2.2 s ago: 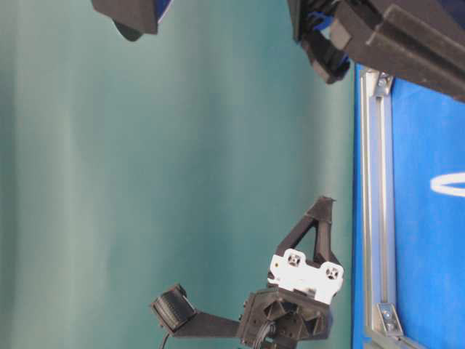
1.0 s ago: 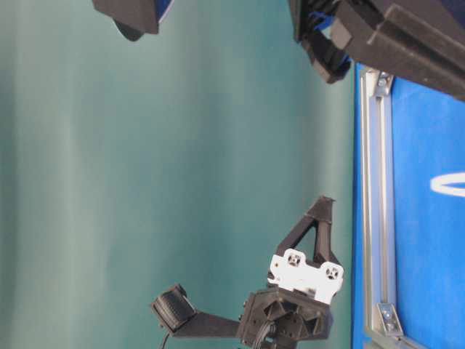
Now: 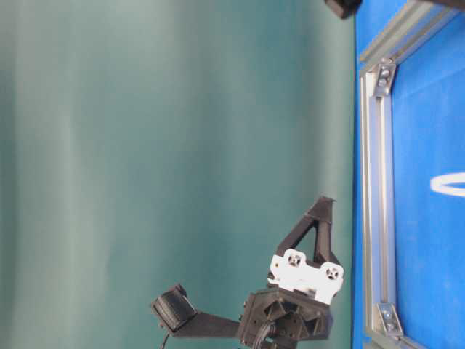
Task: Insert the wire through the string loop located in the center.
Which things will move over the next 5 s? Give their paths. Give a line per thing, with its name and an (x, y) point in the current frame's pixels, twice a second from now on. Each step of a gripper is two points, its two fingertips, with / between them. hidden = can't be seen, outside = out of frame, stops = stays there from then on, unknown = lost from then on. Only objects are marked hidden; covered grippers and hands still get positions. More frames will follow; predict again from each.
black USB cable: hidden hidden hidden (456, 115) (456, 115) (454, 115) (454, 116) (454, 116) (455, 141) (456, 187) (457, 217)
right gripper: outside outside outside (447, 62)/(456, 57) (447, 62)/(456, 57) (446, 62)/(454, 57) (445, 63)/(454, 57) (445, 63)/(454, 57) (447, 90)/(456, 84) (450, 138)/(458, 133) (452, 170)/(460, 165)

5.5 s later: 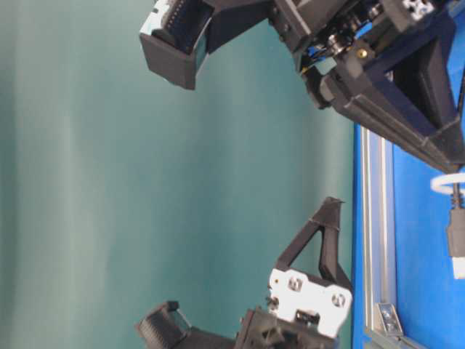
left gripper: (333, 198)/(339, 201) (359, 212)/(366, 216) (384, 225)/(392, 230) (378, 225)/(404, 234) (400, 229)/(429, 241) (446, 229)/(464, 245) (446, 228)/(464, 241) (446, 228)/(464, 241) (448, 229)/(464, 243) (447, 228)/(464, 241) (449, 230)/(464, 239)

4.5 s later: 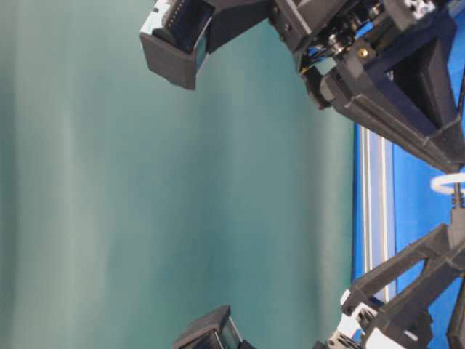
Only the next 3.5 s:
black USB cable: (457, 217) (455, 214) (454, 212) (452, 209) (454, 212) (455, 268) (456, 302) (456, 317)
left gripper: (447, 228)/(464, 241) (449, 230)/(464, 239) (450, 233)/(464, 236) (452, 236)/(464, 233) (455, 245)/(464, 244) outside outside outside
right gripper: (452, 170)/(460, 165) (450, 170)/(459, 165) (449, 171)/(457, 165) (447, 171)/(456, 164) (441, 166)/(464, 149) (447, 161)/(464, 142) (450, 160)/(464, 141) (450, 159)/(464, 140)

